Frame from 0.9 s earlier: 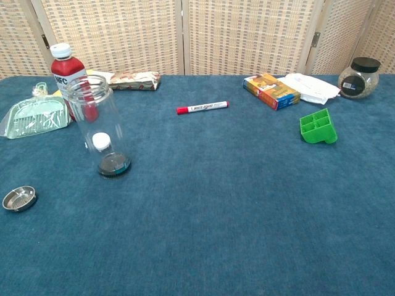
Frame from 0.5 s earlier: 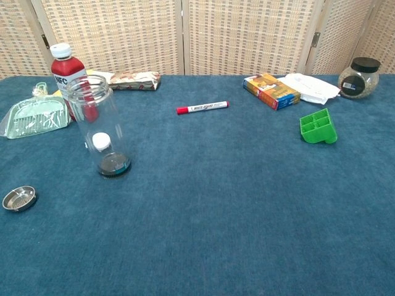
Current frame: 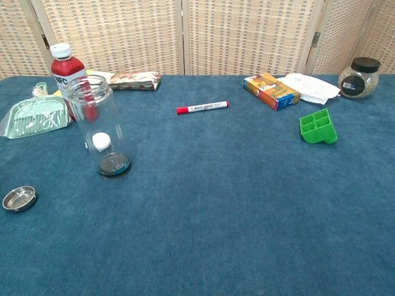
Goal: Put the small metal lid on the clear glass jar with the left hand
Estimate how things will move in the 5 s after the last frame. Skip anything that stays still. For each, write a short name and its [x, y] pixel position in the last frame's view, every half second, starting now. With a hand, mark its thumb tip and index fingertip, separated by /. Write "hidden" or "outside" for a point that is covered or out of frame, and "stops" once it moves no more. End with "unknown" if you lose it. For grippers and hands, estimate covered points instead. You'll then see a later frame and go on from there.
small metal strainer lid: [20, 199] [20, 199] [20, 199] [20, 199] [20, 199] [20, 199] [18, 187] [11, 123] [25, 61] [60, 70] [77, 79]
left hand: outside [6, 163]/[27, 145] [4, 189]/[19, 173] [7, 199]/[18, 186] [12, 197]/[18, 190] [15, 192]/[18, 191] [14, 179]/[16, 178] [3, 113]/[5, 111] [15, 46]/[19, 44] [56, 57]/[59, 55] [71, 66]/[74, 63]

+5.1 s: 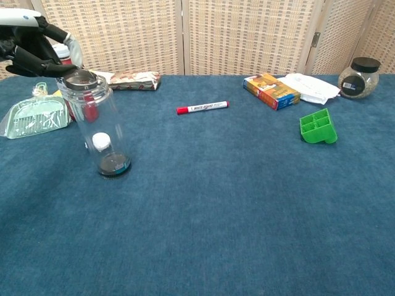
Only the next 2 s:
small metal strainer lid: [81, 81] [86, 89] stops
left hand: [75, 68]/[78, 65] [74, 73]/[82, 74] [61, 65]/[82, 55] [40, 60]/[62, 49] outside

